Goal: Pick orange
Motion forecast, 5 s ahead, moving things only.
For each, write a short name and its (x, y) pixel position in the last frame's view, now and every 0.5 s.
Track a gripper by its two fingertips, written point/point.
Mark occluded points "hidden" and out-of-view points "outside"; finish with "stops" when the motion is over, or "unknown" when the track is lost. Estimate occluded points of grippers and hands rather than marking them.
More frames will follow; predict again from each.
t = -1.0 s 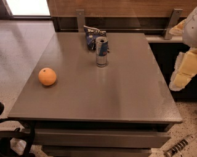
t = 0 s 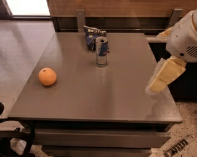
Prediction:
robot gripper: (148, 92)/(157, 37) (121, 100)/(137, 50) (94, 104)/(115, 58) (77, 102)/(102, 56) (70, 96)/(94, 52) (59, 90)/(83, 49) (48, 88)/(74, 50) (40, 88)/(66, 53) (35, 92)/(62, 59) (37, 87)/(53, 67) (38, 83)/(50, 69)

